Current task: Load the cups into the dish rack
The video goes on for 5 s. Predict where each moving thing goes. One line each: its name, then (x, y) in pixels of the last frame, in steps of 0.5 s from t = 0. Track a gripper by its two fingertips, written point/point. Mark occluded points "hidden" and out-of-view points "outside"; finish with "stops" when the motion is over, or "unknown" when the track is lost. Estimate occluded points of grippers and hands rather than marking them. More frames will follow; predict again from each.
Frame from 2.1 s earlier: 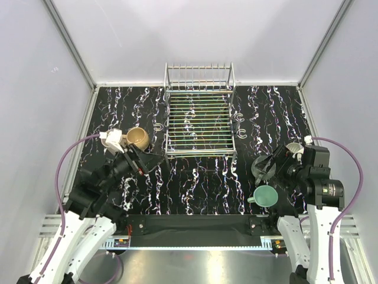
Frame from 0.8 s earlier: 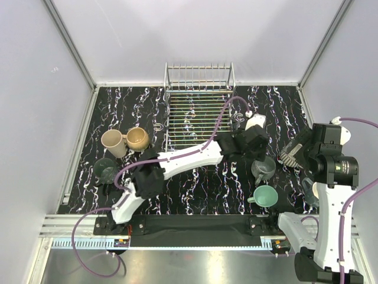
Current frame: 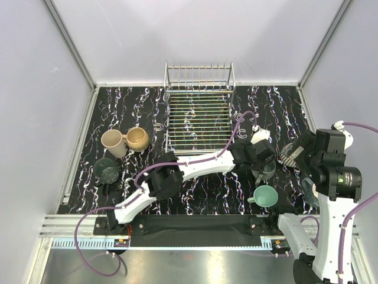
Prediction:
grey round mug: (263, 168) (264, 170) (242, 153) (203, 131) (183, 137) (179, 140) (177, 139) (177, 139) (179, 139) (196, 133) (209, 126)
robot's left gripper: (250, 161)/(260, 164) (254, 164)/(255, 164) (240, 154)/(241, 154) (184, 127)/(184, 127) (172, 137)/(172, 137) (171, 144)/(171, 144) (172, 144)/(173, 143) (172, 143)/(172, 142) (168, 150)/(169, 140) (153, 160)/(162, 149) (146, 161)/(160, 153)
robot's right gripper: (289, 151)/(309, 167) (287, 151)/(307, 167) (275, 152)/(295, 164) (245, 145)/(254, 152) (209, 154)/(216, 158) (185, 160)/(189, 161) (181, 154)/(184, 155) (178, 153)/(179, 153) (182, 153)/(183, 154) (197, 143)/(200, 143) (212, 139)/(215, 139)

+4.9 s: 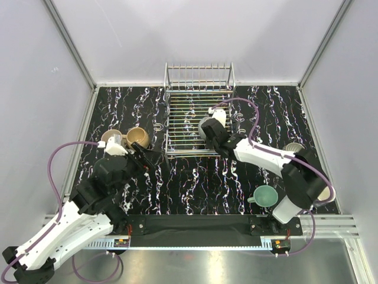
grey round mug: (209, 128) (211, 117) hidden hidden hidden (217, 110) stops
robot's left gripper: (146, 161)/(160, 153) (144, 161)/(159, 154) (143, 161)/(158, 155) (143, 160)/(158, 155) (142, 160)/(157, 155) (138, 158)/(154, 153) (137, 138)/(155, 134) (137, 136)/(149, 135) (139, 138)/(147, 137) (146, 139)/(147, 139) (147, 138)/(148, 138)
robot's right gripper: (210, 140)/(213, 140) (212, 128)/(215, 128) (216, 124)/(219, 124) (217, 122)/(220, 122) (213, 119)/(222, 119) (213, 120)/(227, 122) (222, 137)/(239, 139) (224, 153)/(240, 153) (225, 159)/(240, 159) stops

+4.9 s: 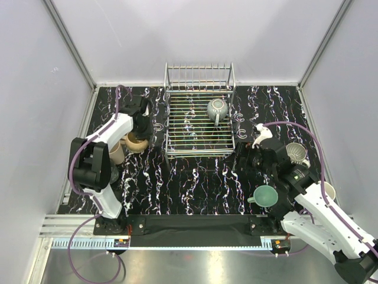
tan round mug: (136, 141) (142, 121) (171, 141) (184, 184) (189, 196) (190, 199) stops
robot's left gripper: (147, 140)/(148, 140) (154, 115)/(155, 114) (180, 128)/(181, 127) (198, 196)/(199, 196) (201, 199)/(202, 200) (197, 204)/(199, 207) (187, 198)/(197, 210) (185, 184)/(200, 192) (172, 189)/(185, 187) (170, 193)/(182, 188) (173, 200)/(181, 197)
robot's right gripper: (225, 161)/(241, 161) (222, 158)/(238, 158) (216, 152)/(231, 150) (231, 153)/(249, 157) (233, 159)/(252, 164) (231, 162)/(249, 167) (230, 163)/(248, 167) stops

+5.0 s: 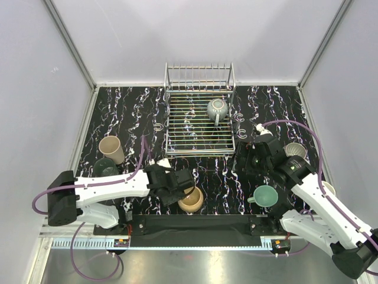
tan round mug: (190, 199) (190, 198) (186, 184) (184, 163) (188, 152) (189, 148) (192, 149) (193, 149) (194, 147) (193, 145) (191, 142)
robot's left gripper: (173, 201)/(181, 198) (178, 204)/(179, 203) (176, 177)/(177, 177) (172, 152)/(173, 153) (177, 141)/(178, 142) (178, 134)/(179, 135) (183, 136)/(184, 137) (184, 136)/(184, 137) (185, 135)/(186, 136) (186, 133)/(187, 135) (182, 128)/(186, 136)
robot's right gripper: (229, 165)/(247, 168) (227, 165)/(246, 169) (221, 165)/(238, 169) (204, 154)/(216, 162) (198, 150)/(205, 164) (200, 146)/(206, 162) (196, 143)/(201, 157) (193, 145)/(197, 154) (193, 147)/(196, 155) stops

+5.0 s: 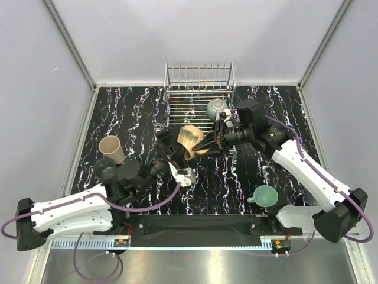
tan round mug: (191, 141) (195, 124) (187, 122) (183, 112) (182, 106) (185, 107) stops
robot's left gripper: (180, 126)/(186, 136) (118, 113)/(147, 125) (123, 138)/(148, 143) (130, 152)/(153, 153) (134, 152)/(157, 154) (137, 153)/(160, 155) (139, 154)/(162, 156) (138, 155)/(161, 157) (122, 159)/(143, 157) (111, 164)/(126, 160) (110, 164)/(121, 160)
robot's right gripper: (193, 150)/(195, 153) (197, 139)/(200, 140) (192, 138)/(195, 137) (186, 125)/(189, 124) (185, 121)/(188, 120) (190, 122)/(193, 122) (185, 120)/(194, 118) (186, 124)/(199, 122) (192, 138)/(206, 136) (195, 150)/(208, 147) (197, 152)/(210, 148)

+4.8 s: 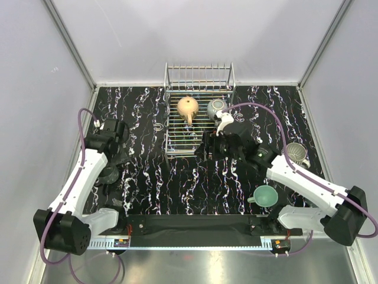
dark green mug: (106, 171) (106, 171) (106, 171) (106, 171) (106, 171) (106, 171) (106, 171) (102, 176) (97, 178) hidden hidden
robot's left gripper: (112, 165)/(123, 161) (107, 168)/(117, 163) (105, 167)/(113, 161) (78, 158)/(84, 144) (95, 165)/(95, 153) (99, 169)/(97, 159) (99, 168)/(97, 161) (100, 166)/(99, 166) (91, 169)/(91, 169) (77, 150)/(78, 149) (131, 128)/(131, 128)

